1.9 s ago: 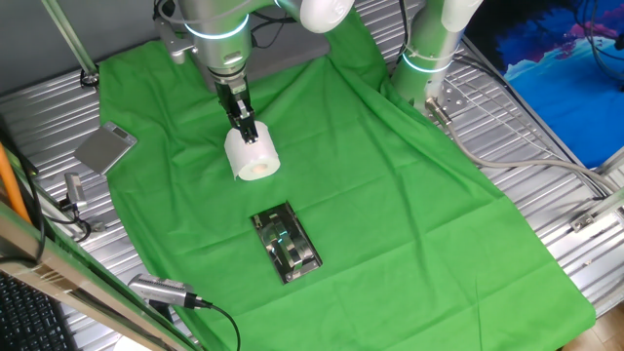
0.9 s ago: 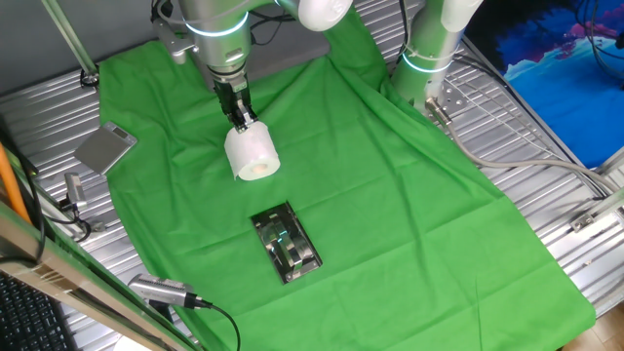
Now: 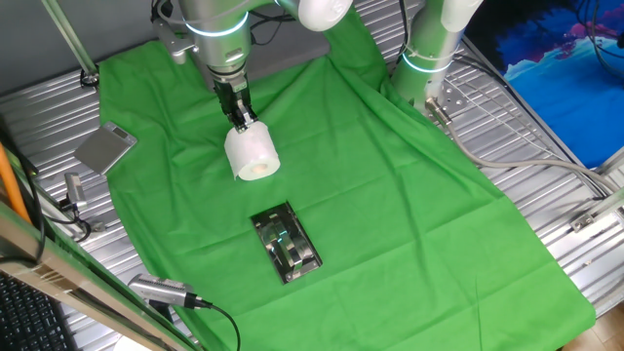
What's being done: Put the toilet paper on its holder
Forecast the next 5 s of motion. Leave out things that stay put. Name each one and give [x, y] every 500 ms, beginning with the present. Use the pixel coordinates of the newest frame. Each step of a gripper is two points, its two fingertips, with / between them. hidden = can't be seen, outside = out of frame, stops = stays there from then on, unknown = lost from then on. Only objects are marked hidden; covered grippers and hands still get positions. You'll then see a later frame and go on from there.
gripper: [241, 130]/[241, 130] [241, 130]/[241, 130] [241, 130]/[241, 130] [241, 130]/[241, 130] [241, 130]/[241, 130] [241, 129]/[241, 129] [235, 133]/[235, 133] [225, 136]/[224, 136] [225, 136]/[217, 138] [232, 133]/[213, 139] [240, 133]/[210, 143]

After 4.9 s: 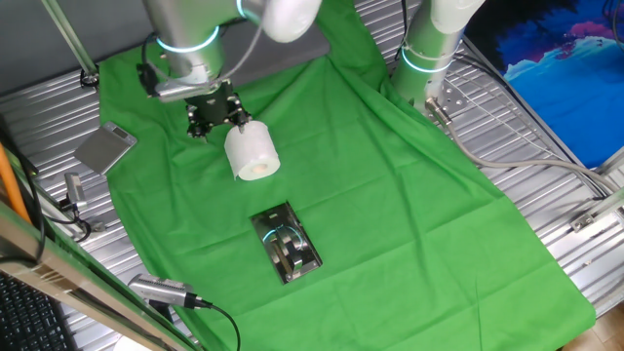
gripper: [237, 133]/[211, 141] [252, 136]/[214, 151] [259, 136]/[221, 151] [262, 132]/[224, 149] [262, 129]/[226, 146] [265, 135]/[228, 151] [267, 137]/[230, 153] [266, 139]/[232, 152] [261, 137]/[231, 148] [259, 134]/[229, 144] [261, 140]/[229, 149]

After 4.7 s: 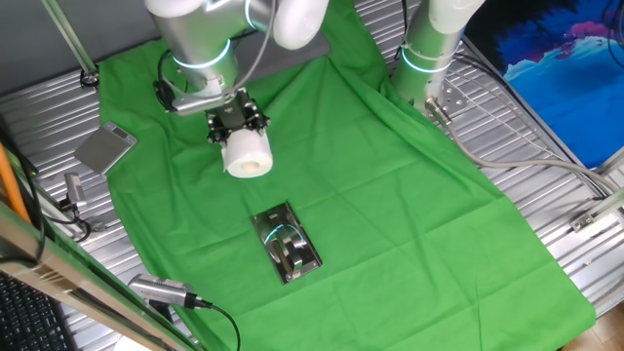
white toilet paper roll: [247, 150] [246, 155] [246, 159] [246, 163] [247, 162] [247, 174] [248, 185] [253, 196] [258, 202] [265, 205] [272, 212]
gripper: [259, 135]/[228, 145] [260, 146]/[228, 155] [258, 148]/[226, 158] [259, 148]/[227, 159] [256, 143]/[226, 158] [253, 144]/[225, 161] [257, 168]/[228, 184] [264, 182]/[233, 195] [272, 182]/[241, 195] [279, 186]/[248, 198] [284, 195]/[252, 206]

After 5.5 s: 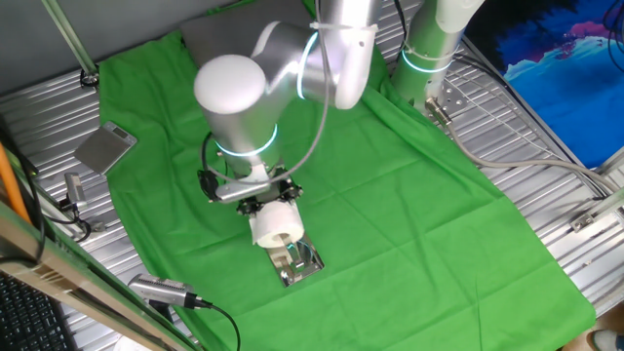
white toilet paper roll: [275, 219] [279, 223] [280, 223] [282, 222] [282, 222] [283, 224] [285, 230] [287, 238] [291, 246] stops
gripper: [290, 203]/[257, 214] [292, 206]/[259, 218] [291, 203]/[261, 219] [290, 202]/[261, 221] [290, 203]/[261, 220] [292, 205]/[262, 221] [295, 212]/[264, 228] [300, 223]/[269, 238] [304, 229]/[272, 244] stops

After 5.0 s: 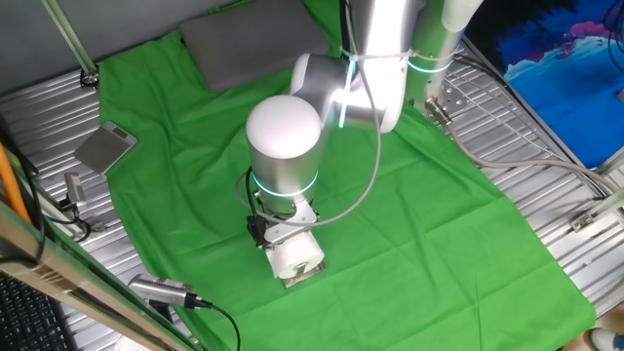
gripper: [304, 230]/[273, 246] [304, 230]/[273, 246] [304, 229]/[274, 246] [303, 230]/[275, 246] [304, 230]/[274, 247] [308, 227]/[270, 250] [308, 226]/[270, 249] [307, 222]/[269, 246] [301, 211]/[264, 235] [290, 190]/[261, 211] [282, 172]/[255, 191]

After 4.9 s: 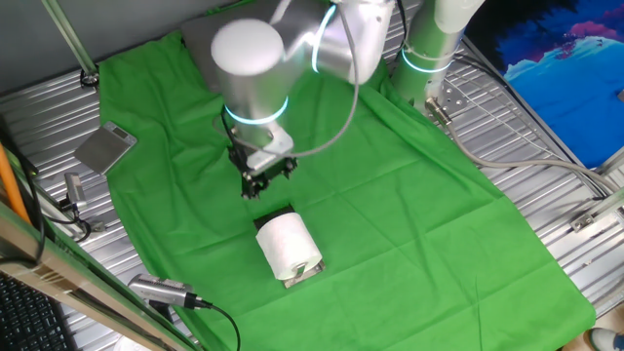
gripper: [285, 178]/[257, 197] [276, 164]/[249, 183] [275, 164]/[247, 182] [269, 171]/[255, 178] [262, 174]/[262, 174] [248, 170]/[241, 173] [228, 160]/[214, 168] [211, 153]/[197, 162] stops

